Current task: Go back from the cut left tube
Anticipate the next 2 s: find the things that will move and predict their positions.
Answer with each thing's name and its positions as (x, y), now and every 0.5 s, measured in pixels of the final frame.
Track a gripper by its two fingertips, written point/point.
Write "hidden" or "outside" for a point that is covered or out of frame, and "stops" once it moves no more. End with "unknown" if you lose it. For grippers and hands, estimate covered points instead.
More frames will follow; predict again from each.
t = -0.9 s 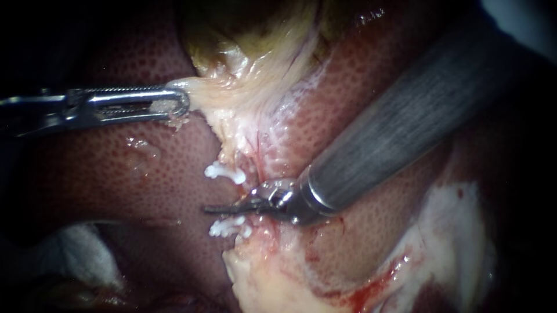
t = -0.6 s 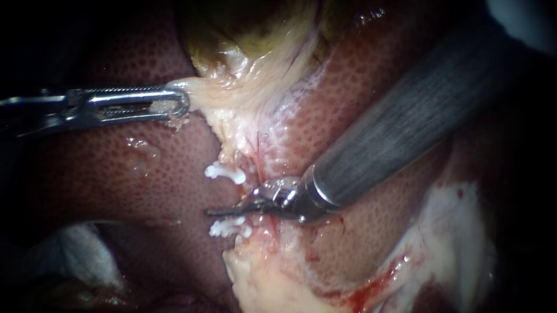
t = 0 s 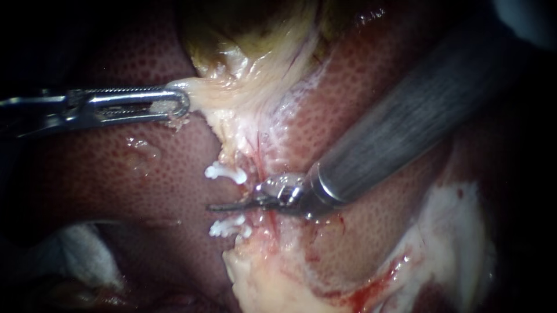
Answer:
left gripper: (189, 98)/(187, 105) (189, 99)/(187, 106) (187, 99)/(185, 106) (201, 103)/(199, 110) (209, 105)/(207, 112)
right gripper: (209, 207)/(208, 209) (224, 186)/(216, 221) (288, 189)/(285, 229) (327, 167)/(329, 210) (350, 155)/(356, 199)

